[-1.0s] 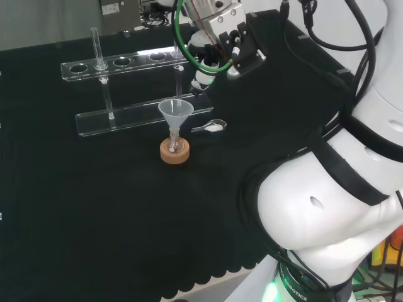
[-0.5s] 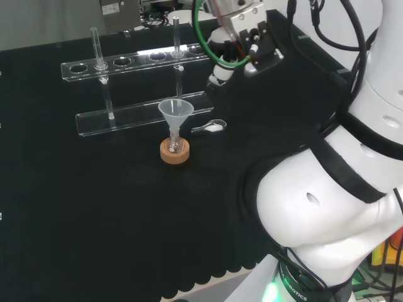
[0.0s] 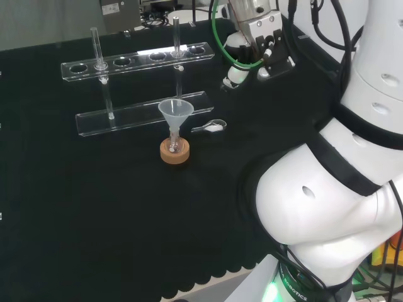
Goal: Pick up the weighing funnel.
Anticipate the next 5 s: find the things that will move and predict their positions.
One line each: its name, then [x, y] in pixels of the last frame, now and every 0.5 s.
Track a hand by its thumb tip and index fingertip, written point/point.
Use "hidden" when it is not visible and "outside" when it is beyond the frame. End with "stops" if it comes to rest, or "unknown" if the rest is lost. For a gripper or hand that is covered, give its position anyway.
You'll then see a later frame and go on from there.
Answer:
five-fingered robot hand: [225, 88]/[261, 78] [225, 98]/[259, 88] [223, 109]/[255, 99] [219, 119]/[251, 109] [217, 128]/[246, 120] [214, 131]/[244, 124] [214, 134]/[244, 127] [216, 136]/[245, 129] [217, 137]/[244, 131] [215, 138]/[242, 132] [215, 138]/[241, 133]

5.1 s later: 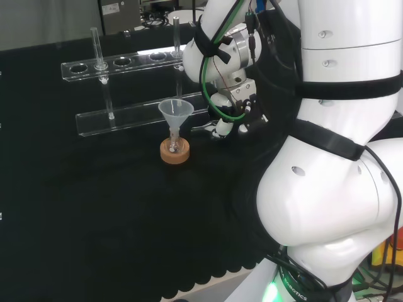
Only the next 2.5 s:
glass weighing funnel with white powder: [210, 126] [210, 126] [210, 126] [213, 123] [219, 117] [225, 111]
five-fingered robot hand: [215, 138]/[241, 133] [215, 138]/[241, 133] [214, 138]/[240, 133] [218, 134]/[243, 128] [224, 127]/[249, 120] [230, 120]/[255, 113]

